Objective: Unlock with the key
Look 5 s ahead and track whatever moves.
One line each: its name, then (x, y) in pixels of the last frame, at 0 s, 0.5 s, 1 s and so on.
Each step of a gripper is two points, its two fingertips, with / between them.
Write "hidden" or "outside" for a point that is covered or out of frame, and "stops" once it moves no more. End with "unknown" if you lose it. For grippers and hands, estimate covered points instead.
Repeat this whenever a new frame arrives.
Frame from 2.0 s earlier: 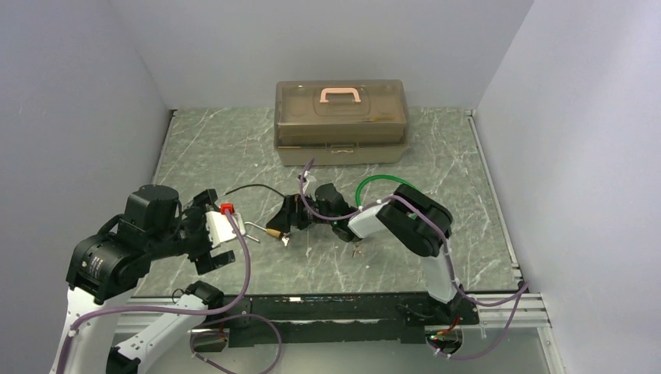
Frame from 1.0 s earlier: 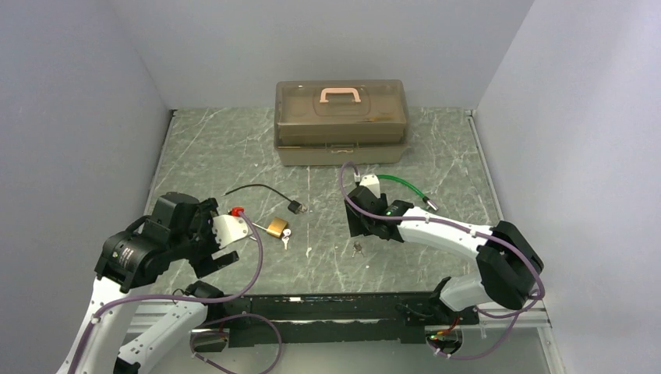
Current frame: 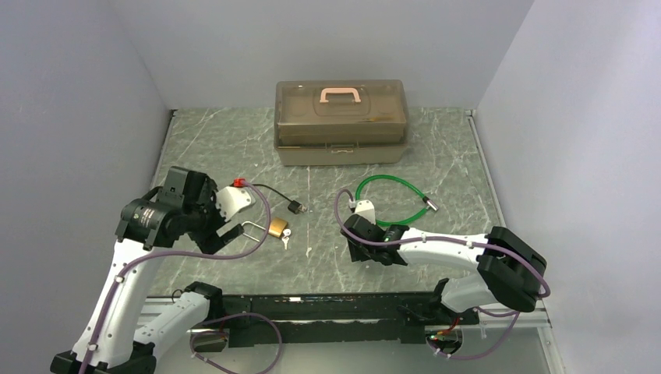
robot's left gripper: (204, 213)/(222, 243) (208, 206)/(226, 235) (198, 212)/(221, 237) (218, 213)/(235, 242) (222, 215)/(236, 244) (243, 212)/(253, 241) (279, 208)/(286, 233) (286, 207)/(291, 234) (283, 210)/(288, 237) (279, 205)/(288, 227) (294, 216)/(294, 237)
robot's right gripper: (354, 250)/(366, 247) (354, 249)/(361, 247) (352, 247)/(352, 246) (341, 245)/(357, 240) (351, 248)/(358, 246) (347, 242)/(347, 242) (334, 237)/(348, 229) (338, 245)/(351, 239) (339, 237)/(340, 237) (327, 225)/(327, 224) (292, 206)/(293, 206)

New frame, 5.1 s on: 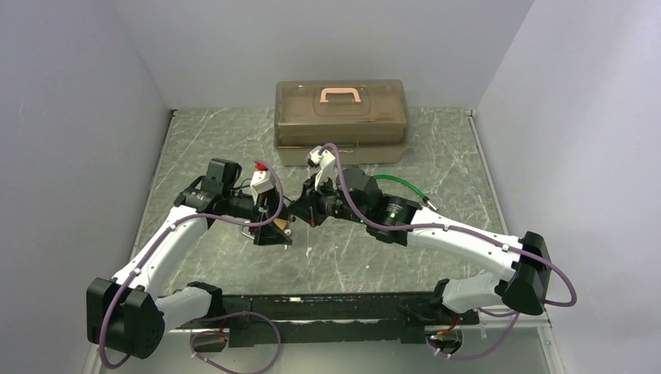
small keys on a ring: (288, 216) (285, 218) (284, 219) (283, 219) (282, 219) (282, 220) (285, 220) (282, 218) (278, 226) (278, 223) (274, 215)
robot's left gripper: (294, 220)/(292, 242) (290, 234)/(289, 238) (286, 213)/(287, 238) (289, 221)/(287, 241) (288, 230)/(287, 237) (286, 231)/(286, 231) (281, 220)/(281, 220) (273, 225)/(273, 225) (273, 231)/(273, 231) (265, 231)/(265, 231) (264, 206)/(264, 206)
robot's right gripper: (288, 208)/(289, 208) (286, 211)/(286, 210) (285, 213)/(285, 212) (283, 213)/(283, 213) (282, 212)/(282, 212) (282, 213)/(282, 212) (288, 212)/(288, 211) (294, 217)/(302, 207) (285, 236)/(288, 214) (295, 197)/(298, 189) (284, 202)/(283, 199)

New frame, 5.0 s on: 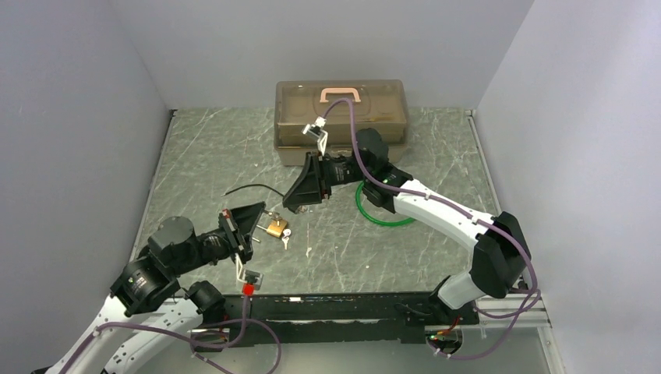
green cable lock: (395, 200) (395, 200) (395, 200) (395, 200) (395, 200) (395, 200) (395, 200) (392, 202) (351, 227) (329, 241) (329, 241)
small keys on a ring: (274, 214) (274, 214) (277, 216) (296, 211) (380, 201) (403, 185) (399, 182) (396, 183) (391, 186) (387, 186) (387, 181)
robot's left gripper: (265, 205)/(265, 205) (269, 202)/(269, 202) (270, 200)/(270, 200) (275, 172)/(270, 194) (321, 187)/(317, 218) (366, 201)/(353, 225) (372, 206)/(372, 206) (360, 210)/(360, 210) (310, 246)/(310, 247) (335, 200)/(335, 221) (348, 211)/(346, 233)
robot's right gripper: (282, 204)/(282, 200) (276, 213)/(276, 209) (274, 212)/(274, 212) (292, 204)/(292, 204) (380, 186)/(381, 186) (404, 175)/(404, 175) (399, 173)/(400, 173) (397, 174)/(397, 174) (392, 178)/(392, 177) (386, 175)/(386, 175) (388, 171)/(388, 171)

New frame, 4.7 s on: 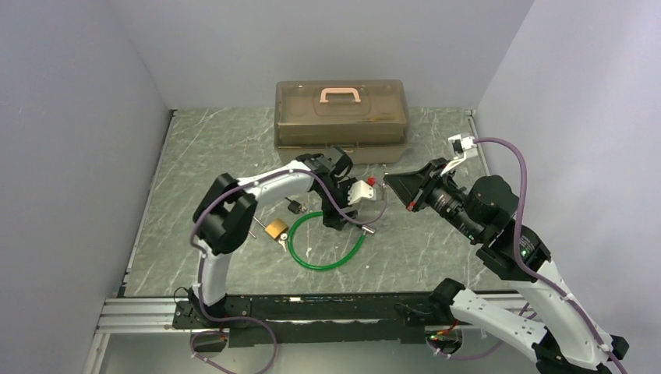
green cable lock: (329, 241) (329, 241) (329, 247) (325, 236) (244, 247) (234, 240) (234, 234) stops
small keys on a ring: (384, 185) (390, 178) (393, 175) (395, 170) (336, 175) (300, 230) (297, 240) stops
robot's left gripper: (342, 209)/(341, 230) (351, 213)/(348, 233) (352, 225)/(352, 225) (346, 208)/(346, 208) (265, 217)/(265, 217) (242, 217)/(242, 217) (243, 213)/(243, 213) stops
robot's right gripper: (385, 174)/(386, 174) (391, 167)/(391, 167) (396, 164)/(396, 164) (395, 160)/(396, 160) (335, 167)/(335, 167) (296, 225)/(296, 225) (299, 241)/(299, 240) (293, 243)/(293, 243) (292, 243)/(292, 242) (294, 240)/(294, 239) (296, 237)/(296, 236)

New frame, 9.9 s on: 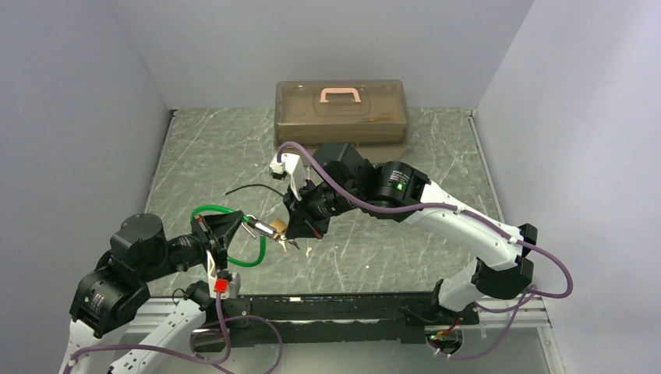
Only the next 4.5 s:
green cable lock: (232, 236) (232, 236) (231, 235) (227, 233) (225, 231) (228, 233) (233, 236) (231, 234) (242, 235) (253, 241)
small keys on a ring: (289, 242) (288, 242) (287, 241) (284, 239) (281, 237) (280, 238) (281, 242) hidden (311, 235) (314, 235)
robot's left gripper: (243, 217)/(243, 217) (243, 217)/(243, 217) (242, 217)/(242, 217) (241, 215)/(241, 215) (239, 211)/(239, 211) (241, 213)/(241, 213) (244, 216)/(244, 216) (246, 213)/(246, 213) (250, 192)/(255, 232) (269, 206)/(271, 245)
robot's right gripper: (287, 234)/(288, 233) (287, 234)/(287, 233) (285, 233)/(285, 233) (282, 230)/(283, 230) (273, 223)/(273, 222) (272, 226)/(280, 209) (263, 221)/(270, 200) (258, 229)/(262, 217) (271, 225)/(272, 220) (286, 231)/(287, 225)

